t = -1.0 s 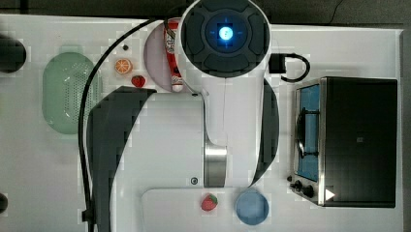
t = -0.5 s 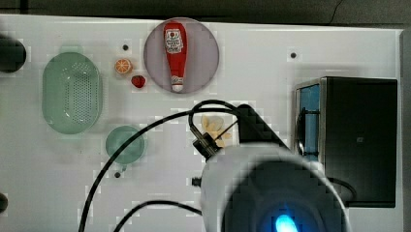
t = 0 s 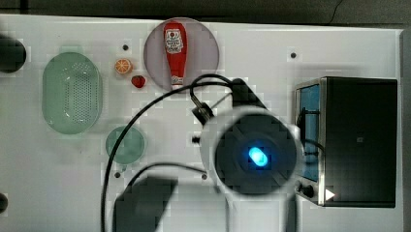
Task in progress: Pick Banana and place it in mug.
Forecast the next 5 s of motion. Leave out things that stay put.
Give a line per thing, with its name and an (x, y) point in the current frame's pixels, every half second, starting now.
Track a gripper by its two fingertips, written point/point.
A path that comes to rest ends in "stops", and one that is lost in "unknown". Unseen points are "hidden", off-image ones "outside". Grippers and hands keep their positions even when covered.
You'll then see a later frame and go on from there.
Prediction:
peeled yellow banana: hidden hidden hidden hidden hidden (217, 133) (217, 136) (218, 139) (180, 141) (133, 143) (108, 144)
gripper: (237, 156)/(209, 122) (228, 157)/(204, 136) (221, 146)/(196, 130) (223, 148)/(201, 134) (226, 144)/(211, 133) (224, 135)/(212, 127) (229, 139)/(216, 131) (234, 140)/(216, 129) (189, 158)/(174, 147) (122, 165)/(108, 153) (98, 162)/(86, 151)

